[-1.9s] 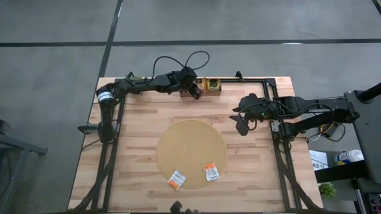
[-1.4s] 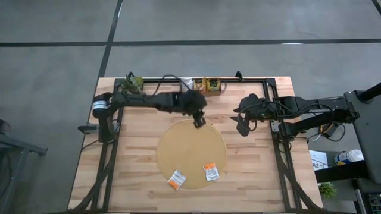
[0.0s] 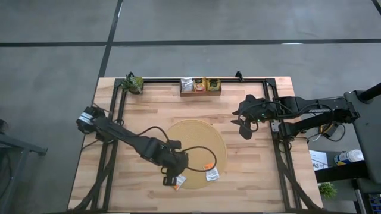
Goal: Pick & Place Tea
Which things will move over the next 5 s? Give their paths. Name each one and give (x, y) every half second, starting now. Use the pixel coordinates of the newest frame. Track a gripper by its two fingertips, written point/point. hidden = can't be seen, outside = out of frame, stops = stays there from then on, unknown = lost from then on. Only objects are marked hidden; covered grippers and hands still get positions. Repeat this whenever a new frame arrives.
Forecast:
white and orange tea packet: (177, 180) (177, 181) (177, 181) (177, 181) (177, 181) (177, 180) (177, 180) (174, 177) (181, 168) (186, 140) (187, 118)
robot's left gripper: (182, 163)/(181, 171) (177, 168)/(174, 178) (180, 169)/(176, 179) (180, 167)/(176, 176) (182, 168)/(179, 177) (181, 169)/(178, 178) (180, 169)/(177, 176) (177, 172)/(177, 172) (182, 163)/(182, 163) (187, 134)/(187, 134) (188, 97)/(188, 97)

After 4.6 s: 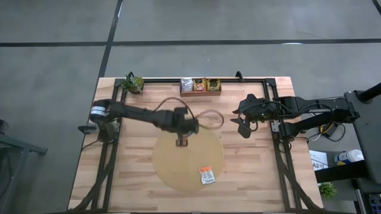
white and orange tea packet: (187, 134) (187, 114) (188, 95) (188, 85) (188, 85) (188, 86) (189, 86) (189, 86) (190, 85) (189, 86) (188, 86)
robot's left gripper: (187, 126)/(187, 126) (187, 91)/(187, 91) (184, 79)/(184, 79) (184, 78)/(184, 78) (183, 79)/(183, 79) (183, 79)/(183, 79) (183, 79)/(185, 81) (185, 80)/(186, 82) stops

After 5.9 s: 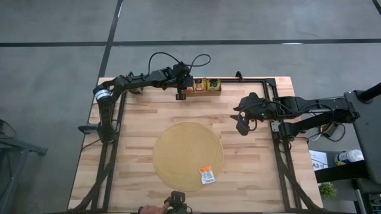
robot's left gripper: (187, 82)/(187, 83) (187, 77)/(188, 80) (191, 84)/(191, 84) (188, 89)/(188, 89) (187, 88)/(187, 88) (186, 88)/(186, 88) (189, 92)/(189, 92) (195, 111)/(195, 111) (197, 125)/(197, 125) (190, 139)/(190, 139) (173, 147)/(173, 147)
robot's right gripper: (230, 117)/(233, 110) (230, 117)/(233, 110) (230, 117)/(233, 110) (230, 117)/(233, 110) (230, 115)/(233, 109) (230, 115)/(233, 109) (231, 115)/(233, 109) (231, 120)/(233, 114) (231, 137)/(231, 130) (222, 161)/(222, 154) (212, 173)/(217, 166)

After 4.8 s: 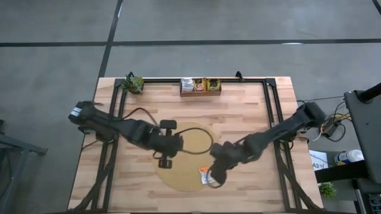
robot's left gripper: (179, 145)/(179, 145) (164, 144)/(164, 144) (156, 140)/(156, 140) stops
robot's right gripper: (211, 170)/(214, 163) (206, 181)/(214, 173) (206, 182)/(216, 175) (206, 181)/(214, 176) (210, 179)/(210, 179) (207, 176)/(207, 176) (203, 174)/(203, 174) (205, 177)/(212, 176) (206, 175)/(214, 174) stops

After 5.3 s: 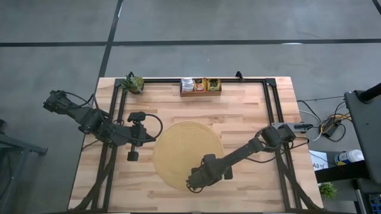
robot's left gripper: (155, 139)/(155, 139) (155, 139)/(155, 139) (155, 139)/(155, 139) (155, 139)/(155, 139) (153, 136)/(153, 136) (141, 120)/(141, 120) (135, 109)/(135, 109) (134, 103)/(134, 103) stops
robot's right gripper: (209, 175)/(213, 175) (211, 175)/(211, 175) (210, 169)/(210, 169) (207, 160)/(207, 160) (203, 144)/(203, 144) (201, 120)/(201, 120) (202, 95)/(202, 95) (200, 81)/(200, 81) (195, 80)/(195, 80) (192, 79)/(192, 79) (192, 78)/(192, 78)

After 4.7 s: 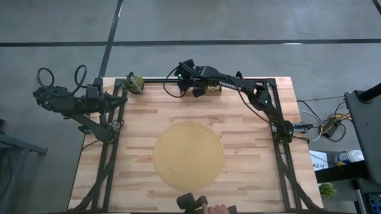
robot's left gripper: (134, 103)/(134, 103) (134, 102)/(134, 102) (134, 102)/(134, 102) (134, 102)/(134, 102) (134, 102)/(134, 102) (134, 102)/(134, 102) (134, 102)/(134, 102) (134, 102)/(134, 102) (134, 102)/(134, 102) (141, 99)/(141, 99) (155, 103)/(155, 103)
robot's right gripper: (191, 77)/(191, 77) (191, 79)/(191, 79) (191, 81)/(191, 81) (191, 81)/(191, 81) (191, 81)/(191, 81) (193, 80)/(193, 79) (192, 82)/(191, 78) (190, 81)/(189, 76) (188, 93)/(188, 92) (191, 91)/(191, 91) (199, 81)/(199, 81)

